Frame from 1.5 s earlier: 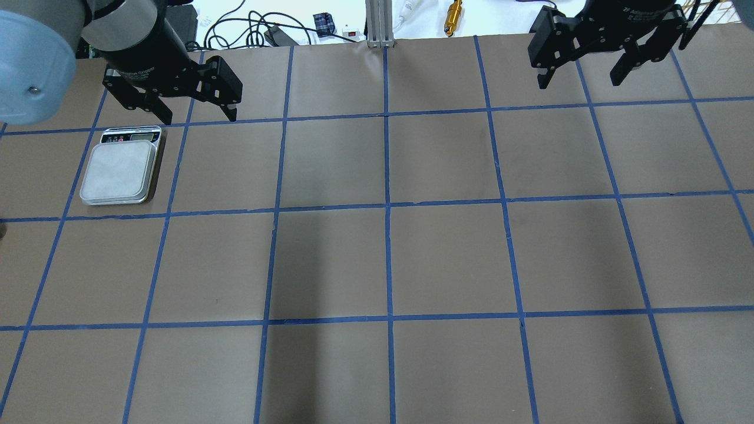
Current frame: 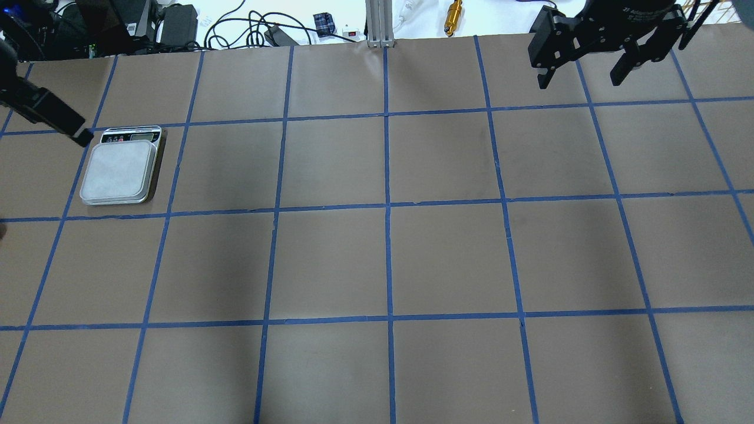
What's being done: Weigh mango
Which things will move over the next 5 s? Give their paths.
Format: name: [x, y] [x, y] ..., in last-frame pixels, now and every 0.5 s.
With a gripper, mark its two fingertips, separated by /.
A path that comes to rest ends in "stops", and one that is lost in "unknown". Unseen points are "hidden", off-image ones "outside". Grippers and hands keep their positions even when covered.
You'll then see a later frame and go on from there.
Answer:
robot's left gripper: [41, 120]/[87, 142] outside outside outside outside outside outside outside outside outside outside

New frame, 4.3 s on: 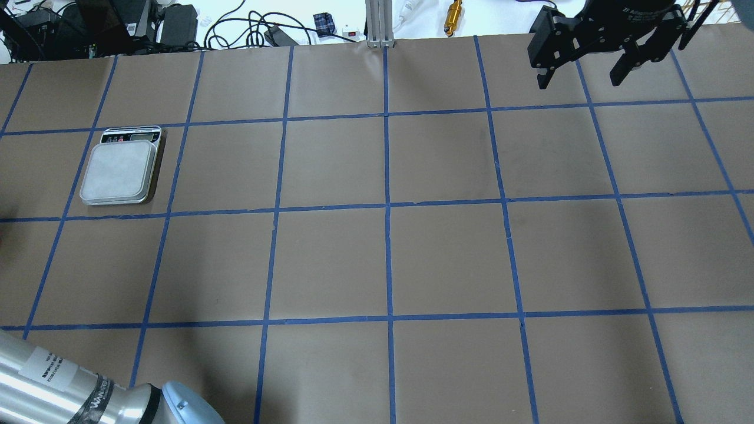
robot's left gripper: outside outside outside [70, 156]/[62, 178] [106, 154]/[101, 176] [117, 155]/[113, 177] [110, 142]/[104, 176] [75, 126]/[67, 164] [34, 125]/[23, 170] [5, 135]/outside [26, 138]/[43, 175]

